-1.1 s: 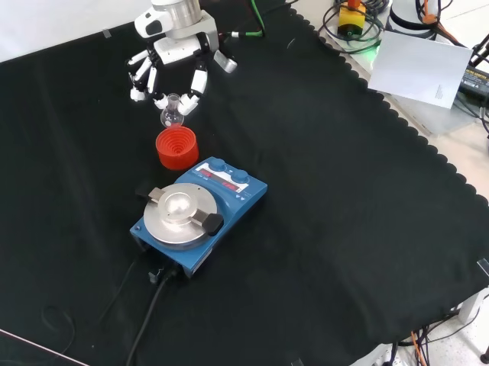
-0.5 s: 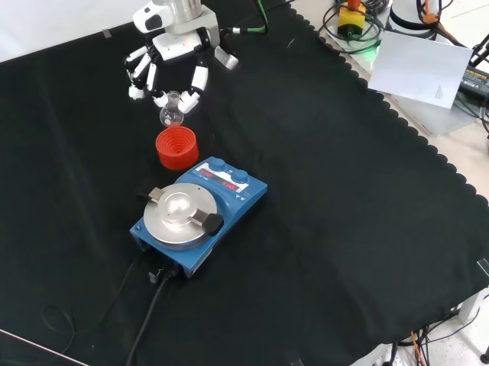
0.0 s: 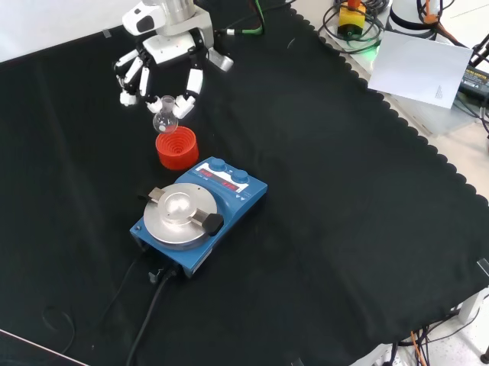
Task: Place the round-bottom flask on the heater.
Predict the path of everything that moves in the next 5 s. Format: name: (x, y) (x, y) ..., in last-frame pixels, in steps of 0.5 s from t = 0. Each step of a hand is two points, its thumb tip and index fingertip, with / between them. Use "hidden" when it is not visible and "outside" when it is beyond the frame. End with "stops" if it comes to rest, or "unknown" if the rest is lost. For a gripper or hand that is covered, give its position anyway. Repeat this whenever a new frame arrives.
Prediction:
clear round-bottom flask: (166, 117) (162, 137) (169, 157) (176, 170) (181, 184) (181, 191) (180, 193) (179, 196) (178, 198) stops
robot hand: (176, 113)/(157, 108) (173, 132)/(154, 129) (180, 151)/(161, 150) (188, 164)/(168, 165) (193, 177)/(173, 179) (193, 183)/(173, 185) (193, 186)/(174, 188) (193, 188)/(174, 191) (190, 192)/(170, 195) (187, 195)/(160, 202) (195, 189)/(154, 200)

